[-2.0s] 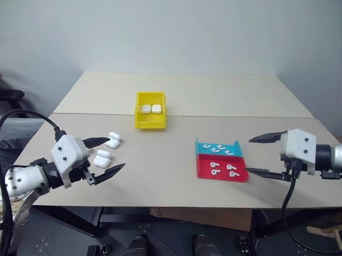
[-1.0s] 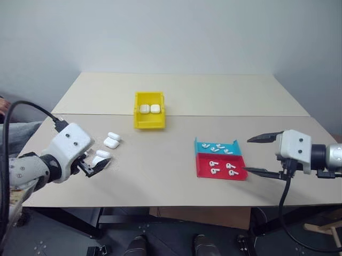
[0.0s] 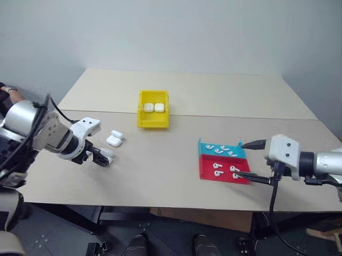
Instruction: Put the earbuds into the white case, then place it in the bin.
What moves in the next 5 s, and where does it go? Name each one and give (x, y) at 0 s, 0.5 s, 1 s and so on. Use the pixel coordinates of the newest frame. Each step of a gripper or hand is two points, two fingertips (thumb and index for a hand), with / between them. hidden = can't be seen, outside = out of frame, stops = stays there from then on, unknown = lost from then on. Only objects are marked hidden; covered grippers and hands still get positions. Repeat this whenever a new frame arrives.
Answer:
white earbud case: (105, 157) (107, 157) (108, 157) (109, 157) (110, 156) (115, 151) (138, 138) (158, 146) (157, 159) stops
left gripper: (95, 152)/(109, 164) (98, 152)/(113, 164) (101, 152)/(118, 164) (102, 152)/(120, 165) (101, 153)/(117, 167) (109, 150)/(119, 161) (133, 137)/(145, 149) (154, 141)/(168, 157) (153, 154)/(168, 172) (153, 155)/(168, 175) (153, 155)/(167, 175)
right gripper: (240, 147)/(235, 173) (241, 147)/(235, 173) (242, 147)/(235, 173) (243, 147)/(235, 172) (243, 147)/(234, 171) (244, 146)/(235, 170) (243, 144)/(238, 169) (239, 151)/(244, 177) (236, 158)/(239, 176) (234, 164)/(236, 178) (233, 166)/(234, 177)
human hand: (25, 101)/(23, 106) (29, 103)/(27, 109) (35, 104)/(34, 110) (38, 105)/(38, 111) (32, 97)/(33, 102) outside (8, 110)/(7, 114) (11, 115)/(10, 118) outside outside outside

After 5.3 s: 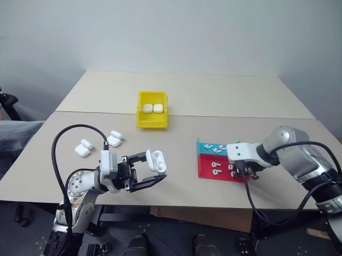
white earbud case: (156, 162) (157, 162) (158, 164) (158, 165) (159, 166) (159, 166) (159, 166) (163, 160) (171, 150) (176, 149) (176, 151)
white earbud: (235, 174) (235, 174) (235, 174) (235, 174) (235, 174) (235, 174) (235, 174) (230, 155) (221, 126) (203, 119) (184, 135)
left gripper: (153, 155)/(167, 175) (154, 156)/(168, 176) (155, 157)/(168, 178) (155, 159)/(168, 179) (156, 160)/(168, 180) (156, 160)/(168, 180) (156, 160)/(168, 180) (161, 153)/(174, 174) (169, 142)/(183, 166) (175, 142)/(188, 167) (175, 143)/(187, 170)
right gripper: (233, 167)/(234, 177) (233, 167)/(235, 178) (233, 168)/(235, 178) (233, 169)/(235, 178) (234, 170)/(235, 178) (234, 170)/(234, 178) (234, 171)/(234, 177) (228, 152)/(228, 158) (218, 122)/(217, 131) (198, 115)/(197, 126) (178, 129)/(179, 141)
human hand: outside (20, 120)/(16, 125) (28, 121)/(24, 127) (26, 121)/(23, 127) (24, 120)/(20, 127) (20, 119)/(17, 125) (17, 119)/(14, 124) (18, 118)/(14, 123) stops

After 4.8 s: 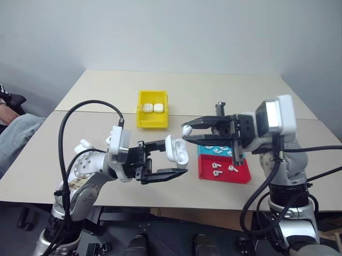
white earbud case: (177, 151) (175, 151) (173, 158) (170, 166) (169, 174) (175, 180) (176, 179) (177, 179) (176, 180) (176, 180) (180, 162)
white earbud: (187, 131) (179, 140) (176, 148) (172, 158) (169, 168) (174, 172) (175, 171) (176, 172) (175, 173) (175, 173) (180, 154)
white earbud: (231, 153) hidden hidden hidden (229, 153) (229, 153) (227, 152) (227, 152) (226, 151) (226, 151) (227, 113)
left gripper: (176, 143)/(188, 170) (174, 143)/(186, 170) (172, 150)/(183, 175) (168, 158)/(178, 182) (167, 166)/(176, 188) (171, 171)/(183, 192) (172, 170)/(186, 190) (173, 171)/(186, 191) (172, 172)/(186, 192) (172, 172)/(186, 192) (175, 154)/(190, 174)
right gripper: (182, 125)/(182, 138) (174, 134)/(176, 147) (188, 133)/(190, 145) (206, 130)/(207, 143) (221, 131)/(223, 144) (228, 142)/(229, 152) (227, 145)/(228, 153) (225, 146)/(226, 154) (224, 148)/(226, 154) (224, 148)/(226, 154) (227, 110)/(224, 117)
human hand: (20, 117)/(16, 123) (20, 117)/(16, 123) (18, 117)/(15, 122) (17, 117)/(13, 122) (17, 117)/(13, 121) (22, 117)/(17, 122) (21, 120)/(16, 126) (23, 119)/(18, 125) (34, 111)/(31, 117) (29, 103)/(26, 108) (33, 102)/(29, 107)

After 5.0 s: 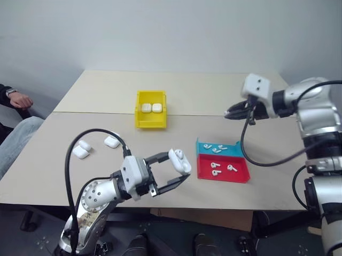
white earbud case: (180, 162) (188, 147) (193, 140) (193, 143) (192, 147) (192, 155) (198, 164) (203, 167) (202, 159) (186, 131) (163, 110)
white earbud: (180, 154) (188, 140) (194, 132) (194, 136) (193, 140) (192, 148) (199, 157) (204, 161) hidden hidden hidden
white earbud: (227, 113) (224, 113) (216, 127) (206, 137) (199, 148) (196, 160) (202, 169) (208, 172) hidden hidden hidden
left gripper: (175, 154)/(190, 174) (184, 140)/(200, 162) (190, 134)/(206, 156) (190, 137)/(205, 160) (189, 141)/(204, 164) (188, 148)/(201, 171) (195, 155)/(204, 178) (199, 157)/(208, 182) (198, 151)/(206, 174) (181, 124)/(192, 138) (157, 100)/(171, 102)
right gripper: (227, 110)/(224, 117) (221, 110)/(219, 118) (213, 123)/(210, 132) (205, 133)/(201, 142) (203, 141)/(198, 152) (209, 141)/(206, 155) (203, 144)/(203, 148) (188, 161)/(187, 164) (194, 150)/(194, 153) (203, 129)/(203, 132) (209, 128)/(209, 130)
human hand: (33, 102)/(29, 107) (31, 96)/(27, 100) (31, 99)/(27, 104) (31, 98)/(28, 103) (30, 96)/(27, 102) (28, 95)/(25, 100) (28, 95)/(25, 100) (34, 96)/(30, 101) (41, 98)/(38, 103) (43, 97)/(39, 102) (43, 96)/(39, 101)

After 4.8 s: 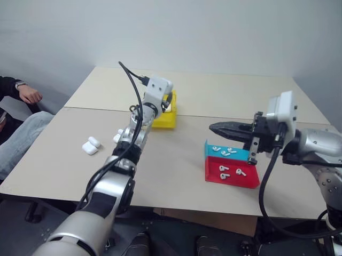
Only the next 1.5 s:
white earbud case: (162, 108) (164, 114) (162, 116) (158, 117)
left gripper: (159, 102)/(170, 106) (155, 96)/(172, 96) (148, 98)/(167, 104) (139, 127)/(150, 147)
right gripper: (209, 126)/(209, 129) (210, 130)/(210, 132) (223, 142)/(223, 144) (246, 154)/(246, 156)
human hand: (42, 96)/(39, 101) (43, 95)/(40, 101) (41, 97)/(38, 102) (36, 100)/(33, 106)

